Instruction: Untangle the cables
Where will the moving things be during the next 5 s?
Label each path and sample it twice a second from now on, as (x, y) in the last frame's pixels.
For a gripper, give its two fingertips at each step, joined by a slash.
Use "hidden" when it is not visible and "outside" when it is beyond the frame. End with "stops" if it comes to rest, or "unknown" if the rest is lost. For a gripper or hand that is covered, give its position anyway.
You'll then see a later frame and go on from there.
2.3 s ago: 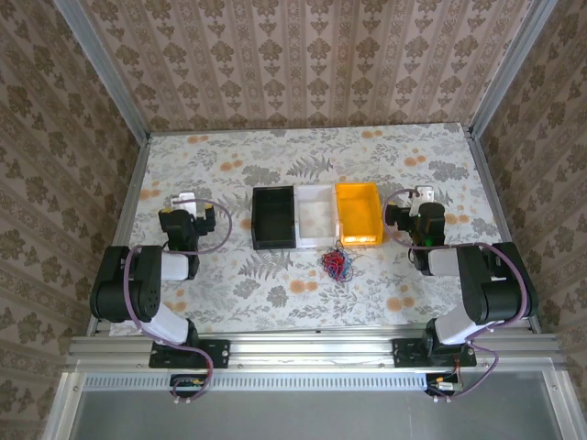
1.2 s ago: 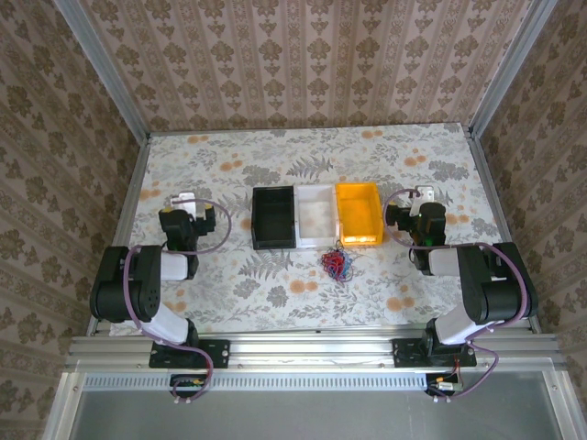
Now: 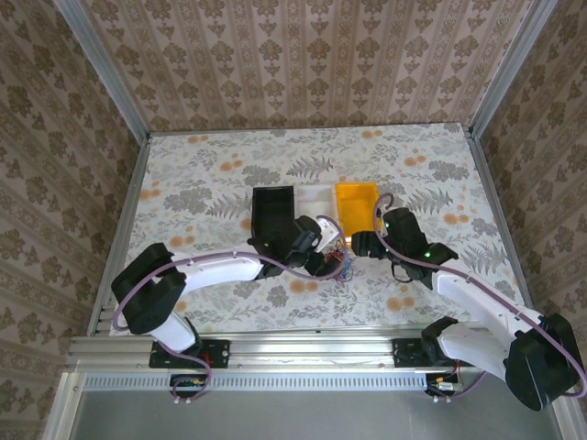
blue cable: (341, 264) (341, 264) (342, 265) (342, 265) (341, 265) (338, 263) (326, 265) (323, 265) (323, 263) (327, 256) (350, 236)
blue cable: (340, 265) (340, 265) (341, 265) (341, 266) (341, 266) (337, 265) (324, 266) (321, 267) (320, 267) (317, 266) (313, 261)
red cable: (335, 263) (335, 263) (335, 264) (335, 264) (334, 264) (331, 264) (318, 268) (315, 269) (313, 269) (310, 269) (303, 267)
black cable: (337, 259) (337, 259) (337, 261) (336, 261) (335, 261) (332, 262) (319, 265) (316, 266) (315, 266) (312, 266) (306, 264)
robot's left gripper: (316, 239)/(337, 261) (327, 255)/(339, 270) (329, 259)/(333, 264) (330, 263)/(330, 263) (330, 263)/(330, 263) (325, 264)/(326, 264) (307, 268)/(307, 268) (306, 269)/(306, 269) (307, 269)/(307, 269) (301, 269)/(302, 269) (294, 271)/(294, 271)
robot's right gripper: (356, 238)/(380, 238) (353, 254)/(374, 254) (345, 255)/(354, 255) (339, 255)/(347, 255) (338, 256)/(345, 255) (339, 246)/(339, 246) (383, 218)/(383, 218) (322, 255)/(334, 253) (320, 255)/(323, 255) (360, 220)/(360, 220) (420, 205)/(421, 206)

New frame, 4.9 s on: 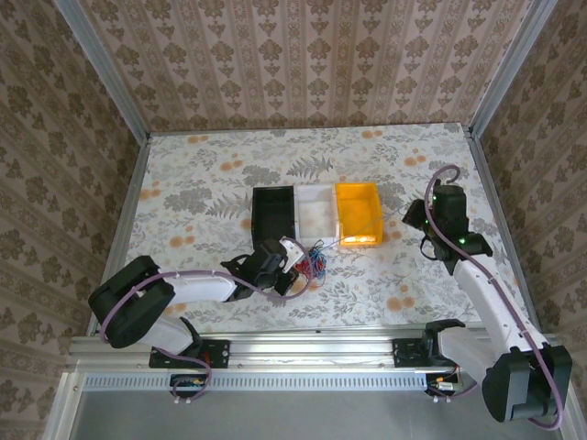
blue cable: (343, 241) (382, 222) (426, 223) (415, 183) (393, 171) (392, 180) (394, 179) (383, 176) (372, 175) (370, 191) (366, 191)
blue cable: (316, 262) (303, 258) (283, 255) (285, 254) (299, 254) (305, 254) stops
red cable: (305, 268) (293, 263) (274, 259) (279, 260) (293, 261) (299, 260) stops
black cable: (308, 265) (295, 261) (275, 258) (279, 258) (294, 259) (300, 258) stops
robot's left gripper: (295, 271)/(295, 271) (278, 267)/(278, 267) (254, 262)/(255, 262) (262, 261)/(262, 261) (285, 264)/(285, 264) (286, 264)/(287, 264) (289, 263)/(289, 263) stops
robot's right gripper: (415, 206)/(415, 206) (463, 198)/(463, 198) (479, 193)/(479, 194) (443, 155)/(443, 156) (419, 126)/(420, 126) (405, 157)/(405, 157) (415, 135)/(416, 135) (406, 124)/(407, 124) (386, 135)/(387, 135) (368, 161)/(369, 161) (375, 138)/(375, 138)

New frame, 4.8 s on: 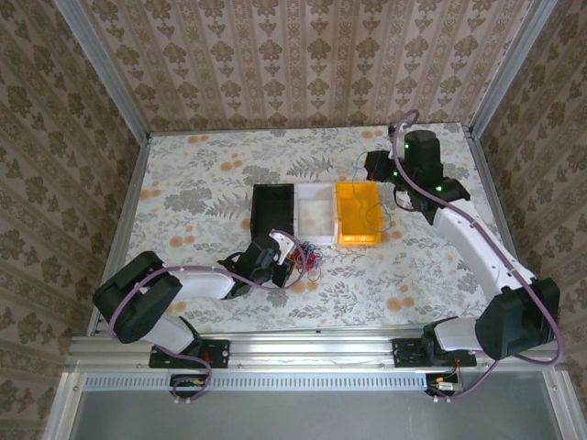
blue cable: (369, 200) (363, 182) (357, 183) (353, 181) (342, 176) (338, 181) (343, 193) (347, 206) stops
robot's right gripper: (368, 157)/(368, 157) (372, 135)/(372, 135) (354, 139)/(354, 139) (343, 134)/(344, 134) (351, 123)/(352, 123) (366, 133)/(366, 133) (389, 152)/(390, 152) (367, 191)/(367, 191) (362, 189)/(375, 191) (339, 189)/(353, 191) (337, 203)/(341, 203)

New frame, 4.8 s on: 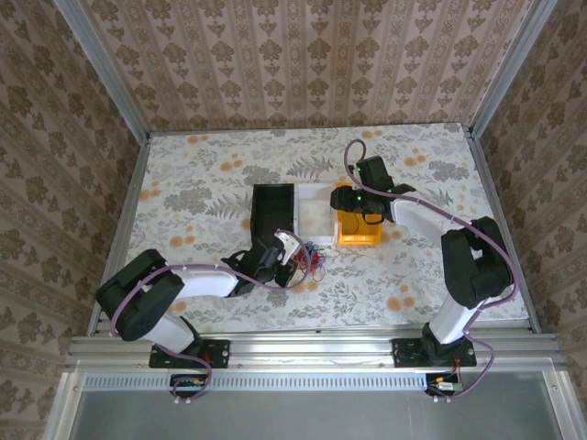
blue cable: (312, 254) (312, 254) (312, 254) (312, 254) (312, 254) (312, 254) (312, 254) (326, 235) (341, 216) (343, 215) (347, 214)
red cable: (308, 261) (308, 261) (308, 261) (308, 261) (308, 261) (308, 261) (308, 261) (299, 258) (289, 254) (290, 253) (294, 255)
black cable: (307, 258) (307, 258) (307, 258) (307, 258) (307, 258) (307, 258) (307, 258) (297, 256) (286, 254) (285, 253) (290, 254)
robot's left gripper: (295, 263)/(295, 263) (294, 263)/(294, 263) (294, 263)/(294, 263) (294, 263)/(294, 263) (294, 263)/(294, 263) (295, 263)/(295, 263) (295, 263)/(295, 263) (291, 263)/(291, 263) (268, 256)/(268, 256) (271, 256)/(282, 262) (300, 230)/(316, 247)
robot's right gripper: (334, 200)/(345, 202) (341, 200)/(342, 200) (371, 184)/(372, 184) (360, 194)/(360, 194) (349, 203)/(363, 205) (320, 222)/(331, 221) (308, 245)/(318, 243) (325, 230)/(326, 230) (383, 192)/(383, 192) (373, 193)/(374, 193) (369, 194)/(370, 194)

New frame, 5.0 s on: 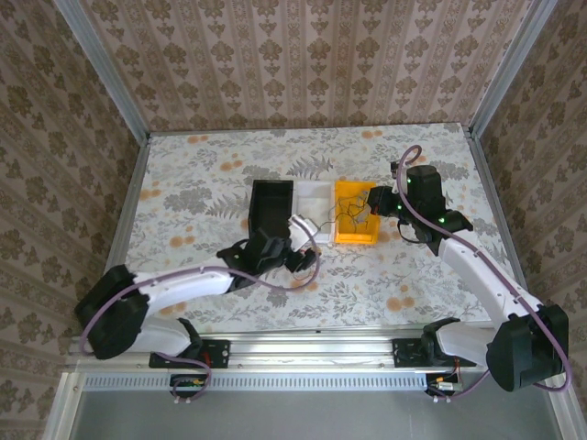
red cable: (294, 255) (294, 256) (291, 258) (283, 264) (283, 265) (286, 266) stops
black cable: (290, 254) (290, 255) (288, 256) (280, 259) (280, 261) (282, 262) stops
robot's left gripper: (299, 230)/(315, 248) (337, 215)/(343, 225) (313, 216)/(314, 216) (269, 235)/(269, 235) (269, 250)/(270, 251) (273, 251)/(273, 252) (274, 249)/(275, 249) stops
robot's right gripper: (369, 194)/(370, 194) (371, 194)/(371, 194) (380, 192)/(381, 192) (390, 187)/(391, 187) (365, 184)/(365, 184) (344, 190)/(356, 192) (338, 196)/(344, 198) (338, 198)/(340, 198) (346, 197)/(346, 198) (360, 194)/(360, 194) (347, 195)/(361, 197)

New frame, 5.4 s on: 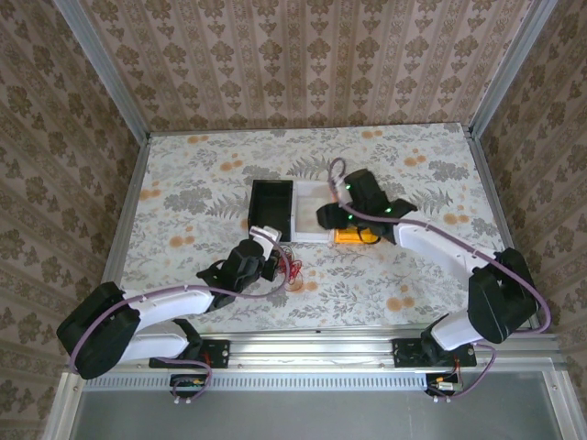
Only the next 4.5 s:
red cable: (289, 268) (285, 266) (283, 265) (279, 261) (298, 264) (315, 271) (308, 273) (301, 274) stops
black cable: (284, 263) (279, 262) (277, 262) (272, 261) (281, 264) (287, 269) stops
robot's left gripper: (276, 247)/(276, 248) (266, 252)/(266, 252) (262, 254)/(262, 254) (234, 253)/(235, 253) (224, 258)/(224, 258) (212, 261)/(213, 261) (220, 247)/(220, 247) (241, 245)/(241, 245) stops
robot's right gripper: (320, 215)/(334, 212) (294, 280)/(304, 272) (299, 278)/(300, 278) (348, 251)/(348, 251) (424, 225)/(424, 225) (462, 223)/(462, 223) (423, 184)/(424, 185) (344, 243)/(344, 243) (317, 269)/(331, 262) (317, 269)/(319, 268)

